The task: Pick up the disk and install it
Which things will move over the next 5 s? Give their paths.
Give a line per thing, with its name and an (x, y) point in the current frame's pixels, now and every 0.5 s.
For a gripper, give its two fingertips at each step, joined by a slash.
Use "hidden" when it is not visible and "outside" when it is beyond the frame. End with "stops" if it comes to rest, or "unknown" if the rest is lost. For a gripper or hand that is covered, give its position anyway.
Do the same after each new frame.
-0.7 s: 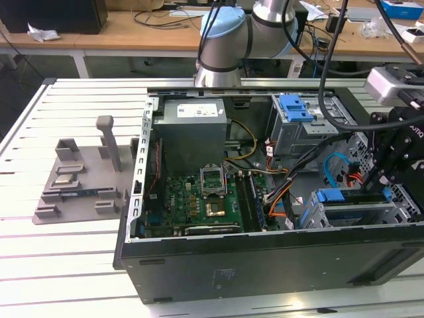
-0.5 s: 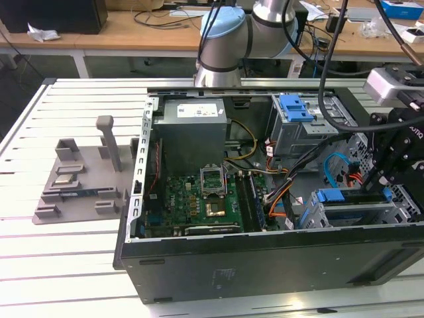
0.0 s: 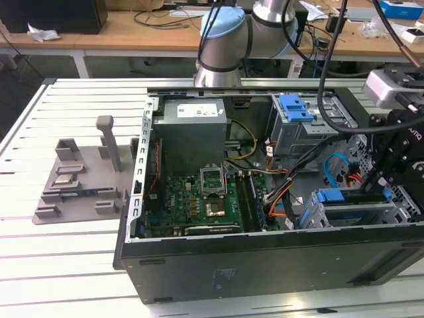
black robot gripper: (365, 193)/(362, 189) (365, 195)/(362, 190) (367, 192)/(364, 187) (372, 183)/(368, 178) (377, 174)/(373, 169) (379, 171)/(374, 164) (380, 171)/(372, 160) (372, 172)/(363, 160) (354, 174)/(347, 164) (350, 174)/(345, 166) (349, 175)/(345, 170)

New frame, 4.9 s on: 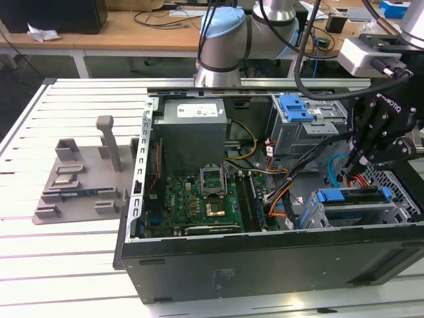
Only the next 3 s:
black robot gripper: (348, 174)/(344, 169) (351, 180)/(347, 175) (352, 185)/(348, 180) (352, 188)/(348, 183) (352, 191)/(348, 186) stops

